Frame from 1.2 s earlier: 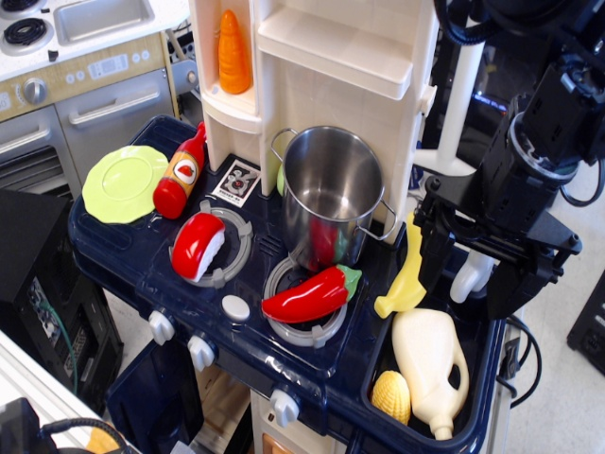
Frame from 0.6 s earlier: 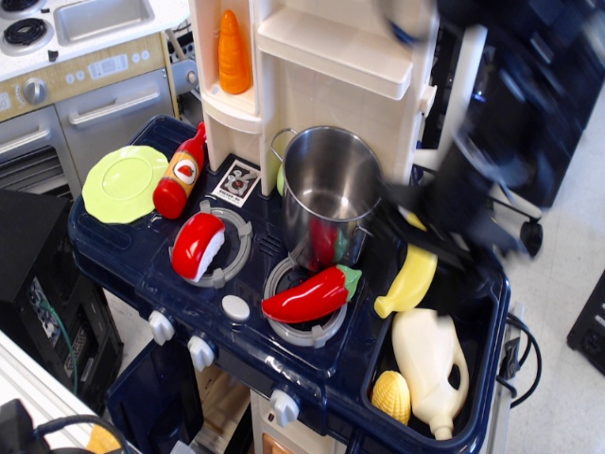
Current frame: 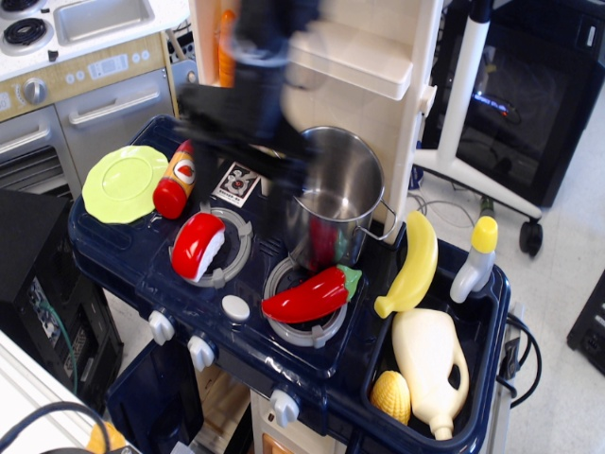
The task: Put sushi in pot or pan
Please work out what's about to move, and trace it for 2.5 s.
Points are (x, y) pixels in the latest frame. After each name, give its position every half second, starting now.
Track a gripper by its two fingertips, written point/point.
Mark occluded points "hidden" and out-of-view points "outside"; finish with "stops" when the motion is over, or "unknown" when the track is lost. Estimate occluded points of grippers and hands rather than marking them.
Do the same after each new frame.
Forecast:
red and white toy sushi: (199, 246) (197, 245) (189, 242) (186, 218) (224, 162) (262, 114)
black robot gripper: (200, 210)/(268, 237) (167, 225)/(217, 253) (166, 237)/(208, 259) (168, 215)/(206, 239) (207, 161)/(244, 188) (246, 115)/(283, 145)

